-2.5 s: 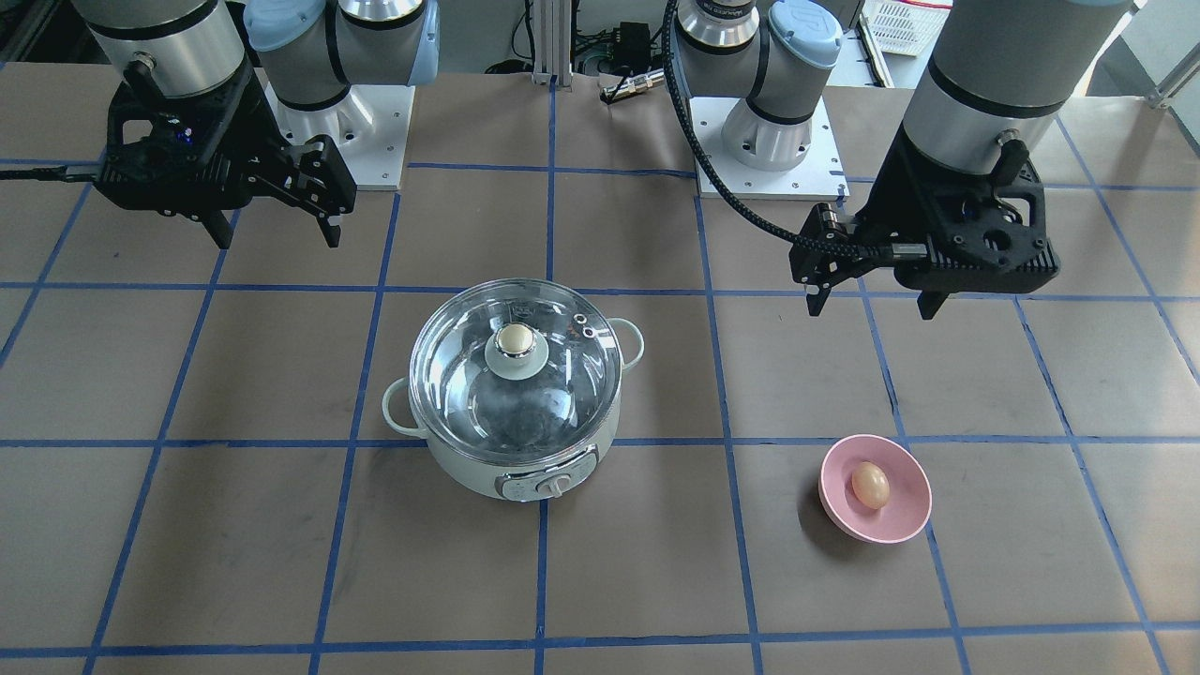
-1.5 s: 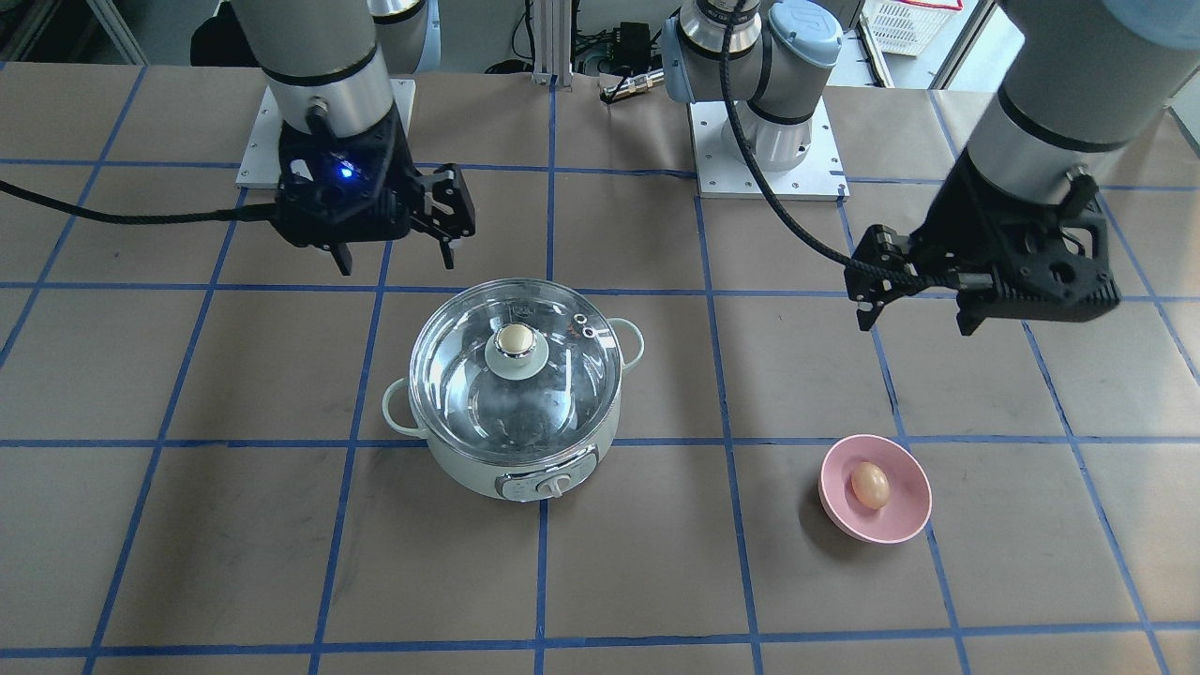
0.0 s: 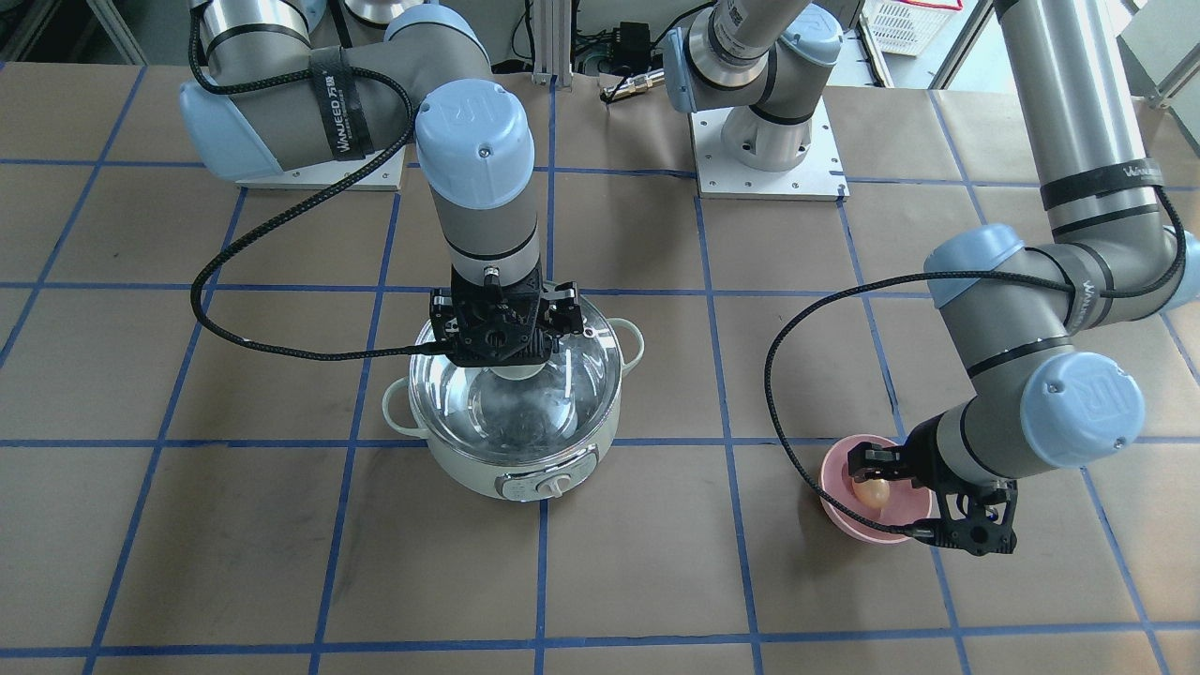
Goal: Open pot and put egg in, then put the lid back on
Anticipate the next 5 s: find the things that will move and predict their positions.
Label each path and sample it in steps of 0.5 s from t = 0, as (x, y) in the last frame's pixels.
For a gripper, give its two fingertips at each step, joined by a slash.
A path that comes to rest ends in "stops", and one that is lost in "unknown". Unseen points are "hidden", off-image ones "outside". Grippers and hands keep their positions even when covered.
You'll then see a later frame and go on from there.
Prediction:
glass pot lid with knob: (516, 367) (516, 367) (476, 358) (400, 339) (326, 338) (251, 337) (184, 336) stops
brown egg: (872, 489) (871, 491) (870, 491) (870, 491) (865, 491) (861, 491) (857, 490) (862, 481) (867, 469) (875, 434) (854, 391)
robot's left gripper: (910, 479)/(857, 474) (903, 481)/(851, 475) (897, 482)/(846, 476) (890, 483)/(841, 477) (889, 483)/(841, 477) (887, 483)/(843, 478) (886, 484)/(840, 479) (878, 483)/(846, 480) (883, 467)/(851, 464) (908, 407)/(872, 407) (852, 376)/(811, 379)
robot's right gripper: (551, 348)/(477, 351) (535, 353)/(491, 355) (532, 348)/(489, 350) (427, 318)/(379, 320) (225, 307)/(169, 312) (197, 312)/(142, 320) stops

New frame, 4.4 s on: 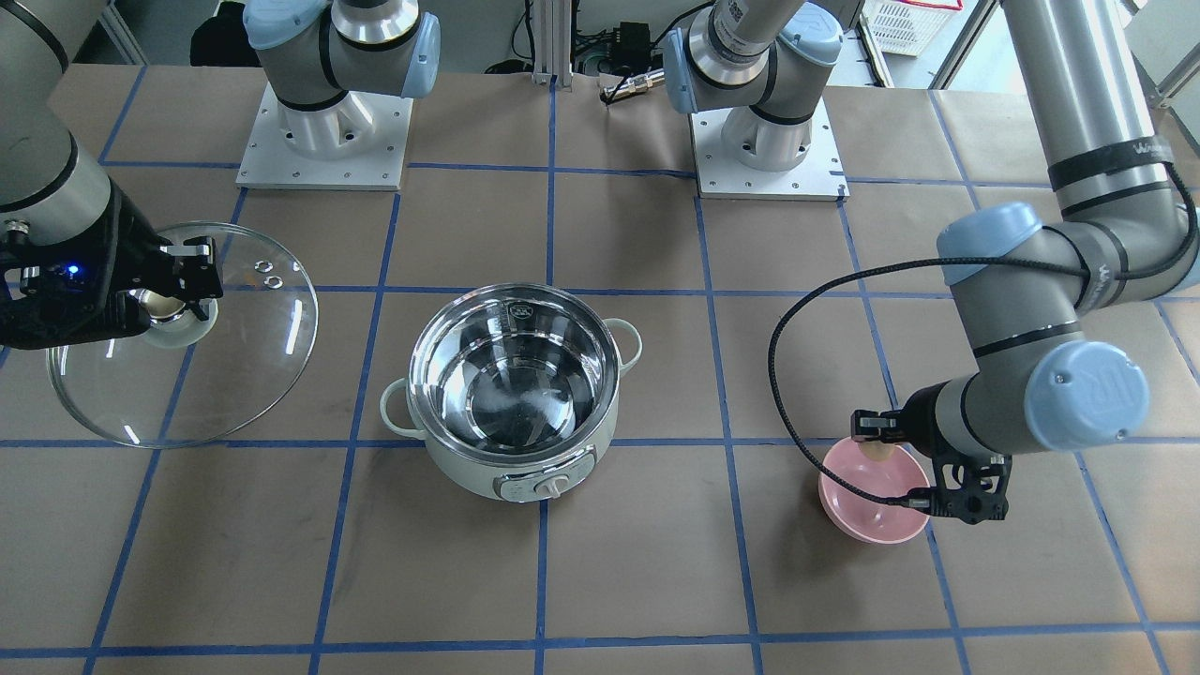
glass pot lid with knob: (184, 336) (184, 336) (184, 336) (184, 336) (184, 336) (184, 336) (189, 335) (256, 325) (409, 319) (503, 353) (508, 361)
brown egg: (876, 441) (870, 392) (747, 383) (625, 375) (585, 392) (567, 416) (555, 431) stops
robot's left gripper: (905, 414)/(870, 414) (866, 378)/(826, 381) (742, 361)/(699, 361) (610, 364)/(570, 361) (557, 379)/(517, 376) (589, 365)/(510, 360) (712, 368)/(625, 369) (865, 371)/(773, 384) (916, 375)/(826, 394) stops
robot's right gripper: (202, 313)/(148, 321) (202, 313)/(148, 321) (202, 314)/(148, 321) (202, 314)/(148, 322) (202, 315)/(147, 323) (201, 315)/(146, 323) (209, 309)/(155, 315) (354, 292)/(302, 295) (494, 312)/(448, 314) (526, 333)/(482, 334) (529, 347)/(486, 349)

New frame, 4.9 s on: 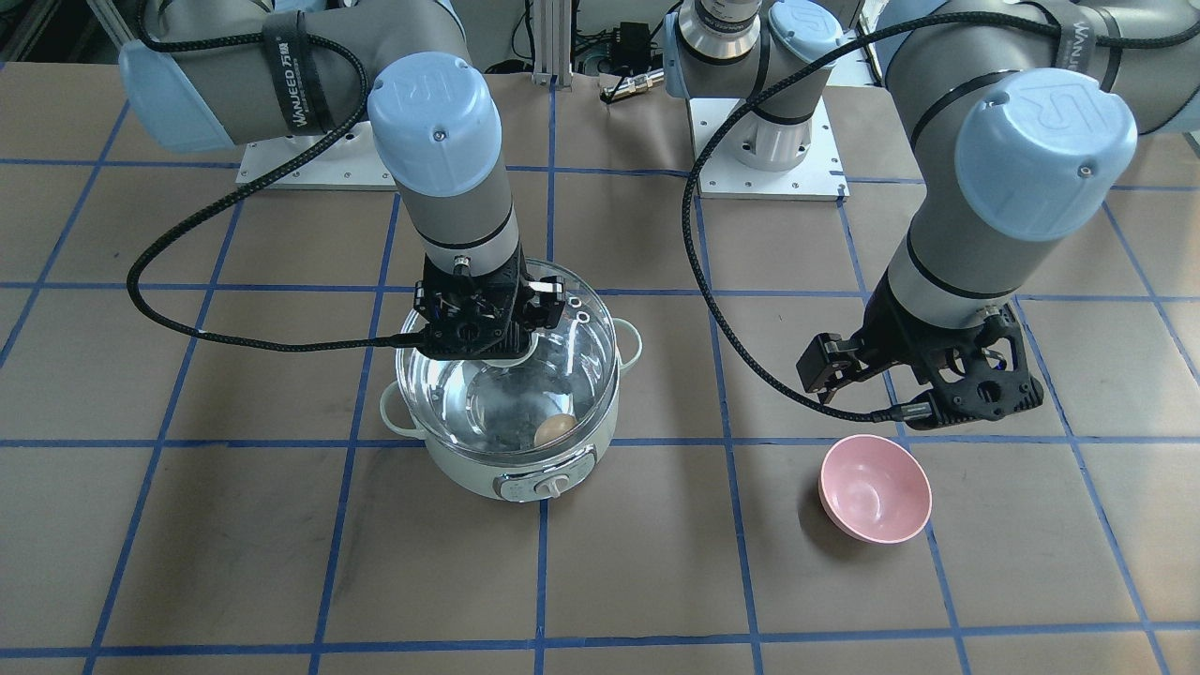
robot's left gripper: (912, 377)/(824, 395) (912, 377)/(824, 395) (901, 368)/(813, 385) (900, 281)/(807, 294) (907, 258)/(813, 270) stops
robot's right gripper: (528, 345)/(485, 347) (529, 351)/(487, 353) (528, 350)/(487, 351) (528, 349)/(486, 349) (534, 345)/(493, 345) (535, 348)/(493, 349) (536, 354)/(494, 356) (541, 355)/(479, 358) (498, 357)/(419, 364) (305, 272)/(199, 284) (289, 239)/(182, 254)

